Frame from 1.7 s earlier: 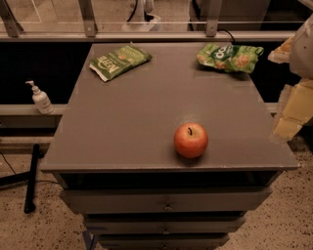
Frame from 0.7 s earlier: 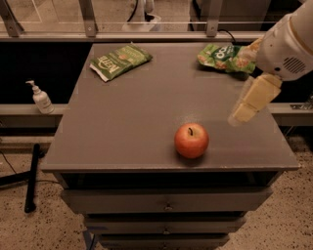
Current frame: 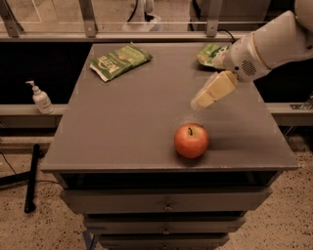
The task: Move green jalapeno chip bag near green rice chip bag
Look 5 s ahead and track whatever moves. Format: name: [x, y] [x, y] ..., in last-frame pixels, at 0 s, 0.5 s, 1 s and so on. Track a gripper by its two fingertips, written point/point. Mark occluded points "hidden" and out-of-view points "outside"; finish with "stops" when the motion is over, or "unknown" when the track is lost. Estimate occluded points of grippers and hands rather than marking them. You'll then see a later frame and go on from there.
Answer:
green Kettle jalapeno chip bag: [120, 62] [120, 62] [120, 62] [120, 62] [120, 62] [120, 62] [120, 62] [120, 62] [120, 62] [113, 61] [112, 60]
robot gripper: [194, 106]/[213, 62] [168, 96]/[193, 61] [158, 91]/[186, 58] [156, 88]/[185, 55] [147, 84]/[176, 52] [136, 78]/[165, 50] [129, 76]/[157, 50] [124, 75]/[152, 50] [121, 74]/[149, 50] [123, 66]/[140, 51] [126, 61]/[135, 51]

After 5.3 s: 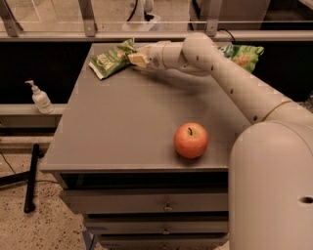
green Kettle jalapeno chip bag: [113, 60] [122, 64] [137, 71] [160, 80] [187, 87] [212, 91] [230, 89] [234, 84] [233, 79] [229, 77] [225, 77]
robot gripper: [129, 58]/[134, 51] [137, 58]/[142, 52] [153, 63]/[157, 57] [177, 75]/[182, 69] [204, 86]/[209, 79] [228, 95]/[232, 88] [244, 100]/[247, 93] [247, 94]/[250, 88] [247, 85]/[250, 81] [242, 80]/[245, 74] [233, 79]/[241, 72]

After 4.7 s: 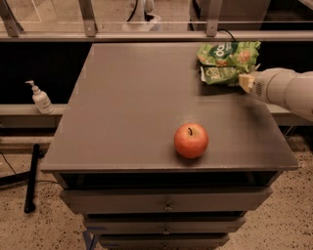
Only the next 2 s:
green Kettle jalapeno chip bag: [228, 76] [224, 78] stops
robot gripper: [240, 79]/[243, 73] [230, 80]/[240, 71] [221, 84]/[244, 71] [219, 87]/[257, 70] [228, 85]/[279, 66]

